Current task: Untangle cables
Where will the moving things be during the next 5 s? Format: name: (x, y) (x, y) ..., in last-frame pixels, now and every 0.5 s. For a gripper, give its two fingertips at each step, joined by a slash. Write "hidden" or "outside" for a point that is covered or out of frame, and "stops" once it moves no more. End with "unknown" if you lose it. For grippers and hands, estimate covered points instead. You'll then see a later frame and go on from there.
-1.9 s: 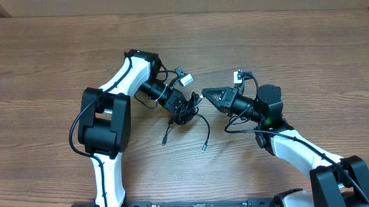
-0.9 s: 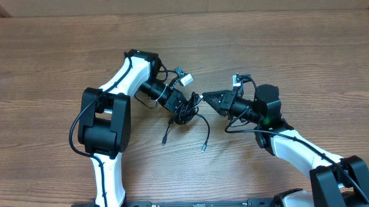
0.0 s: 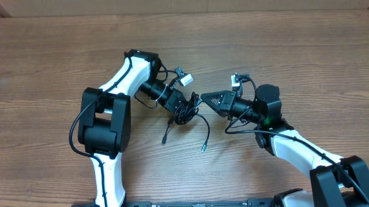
tangled black cables: (187, 113) (186, 115) (184, 115) (184, 115) (186, 114) (185, 113) (184, 110) (182, 108) (180, 105) (179, 109) (181, 108)
robot's left gripper: (192, 112)/(192, 112) (192, 112)/(192, 113) (191, 113)/(191, 113) (192, 112)/(192, 112) (192, 111)/(192, 111) (193, 110)/(193, 110) (195, 105)/(195, 105) (175, 104)/(175, 104) (177, 101)/(177, 101) (163, 102)/(176, 101) (166, 96)/(174, 97)
robot's right gripper: (202, 98)/(202, 98) (197, 103)/(197, 103) (192, 107)/(192, 107) (193, 106)/(193, 106) (197, 108)/(197, 108) (188, 116)/(188, 116) (189, 123)/(189, 123) (194, 123)/(197, 125) (194, 105)/(200, 107) (202, 107)/(209, 110) (202, 112)/(210, 115)

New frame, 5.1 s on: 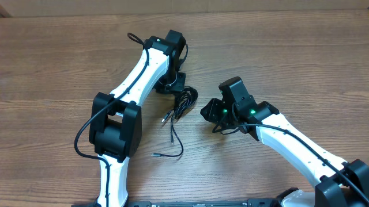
tangled black cables: (182, 108) (186, 109) (190, 114) (191, 116) (193, 115) (193, 115) (191, 114) (189, 113) (188, 113) (187, 113) (190, 115)
robot's left gripper: (169, 94)/(177, 95) (186, 97)/(194, 98) (184, 100)/(191, 102) (185, 101)/(192, 102) (189, 102)/(189, 102) (185, 101)/(192, 103) (185, 101)/(192, 103) (184, 101)/(192, 103) (182, 103)/(191, 105) (182, 107)/(194, 110) (183, 102)/(193, 104)
robot's right gripper: (203, 113)/(211, 116) (207, 115)/(215, 119) (202, 107)/(210, 111) (202, 111)/(207, 113) (206, 112)/(208, 113) (207, 112)/(208, 113) (202, 112)/(204, 114) (198, 111)/(201, 114) (190, 111)/(193, 113) (198, 110)/(203, 114) (199, 111)/(204, 115)

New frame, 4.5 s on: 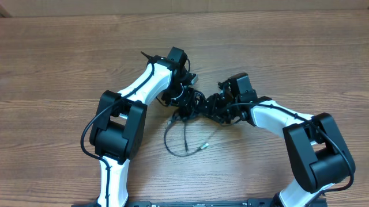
tangled black cables: (187, 113) (190, 115) (192, 118) (193, 119) (191, 119) (186, 117) (187, 117) (181, 116) (182, 118) (185, 116) (185, 115)
robot's left gripper: (182, 107)/(194, 110) (183, 102)/(193, 104) (187, 103)/(196, 106) (187, 103)/(196, 106) (187, 104)/(196, 107) (184, 104)/(193, 107) (184, 110)/(184, 110) (173, 107)/(173, 107) (167, 106)/(168, 106) (160, 105)/(166, 105) (168, 105)/(180, 106)
robot's right gripper: (198, 110)/(203, 114) (199, 111)/(204, 115) (203, 124)/(206, 126) (201, 123)/(203, 124) (201, 117)/(203, 118) (195, 117)/(195, 117) (193, 113)/(193, 113) (190, 112)/(190, 112) (205, 127)/(205, 127) (212, 128)/(212, 128) (204, 122)/(218, 128)

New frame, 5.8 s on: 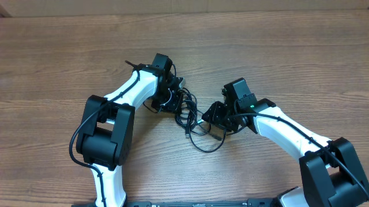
tangled black cables: (190, 116) (193, 119) (196, 122) (197, 122) (198, 123) (198, 123) (198, 123) (197, 121) (195, 117) stops
robot's left gripper: (179, 112)/(180, 112) (182, 113)/(183, 113) (188, 116)/(189, 117) (190, 116)/(190, 116) (192, 115)/(192, 115) (193, 116)/(193, 116) (191, 117)/(191, 117) (191, 116)/(191, 116) (186, 111)/(186, 111) stops
robot's right gripper: (204, 119)/(212, 123) (200, 116)/(206, 118) (200, 119)/(201, 119) (196, 120)/(196, 120) (188, 117)/(188, 117) (195, 115)/(198, 116) (207, 111)/(208, 112) (201, 131)/(202, 131) (204, 126)/(206, 127) (198, 126)/(200, 127) (195, 124)/(198, 125)

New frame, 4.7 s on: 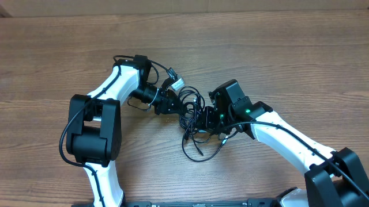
robot's right gripper: (195, 126)/(197, 126) (194, 123)/(197, 124) (190, 125)/(193, 126) (202, 122)/(204, 122) (199, 122)/(199, 122) (195, 124)/(195, 124) (199, 120)/(200, 120) (200, 116)/(202, 117) (198, 115)/(201, 116) (199, 115)/(202, 116) (201, 114)/(204, 115)

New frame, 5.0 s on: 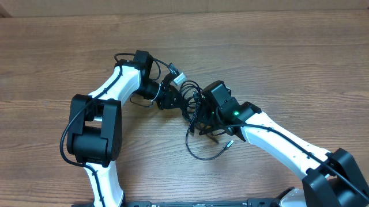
robot's left gripper: (188, 104)/(188, 105) (184, 102)/(185, 102) (181, 102)/(182, 102) (186, 103)/(186, 103) (186, 103)/(187, 104) (185, 103)/(187, 104) (185, 102)/(187, 102) (183, 102)/(185, 102) (182, 101)/(185, 102) (180, 100)/(186, 101) (181, 104)/(184, 104)
robot's right gripper: (201, 114)/(204, 115) (197, 112)/(201, 113) (198, 109)/(200, 110) (193, 114)/(195, 114) (195, 108)/(198, 109) (197, 108)/(199, 109) (194, 112)/(196, 113) (193, 109)/(197, 110) (197, 106)/(197, 106) (195, 110)/(195, 110) (189, 108)/(189, 108)

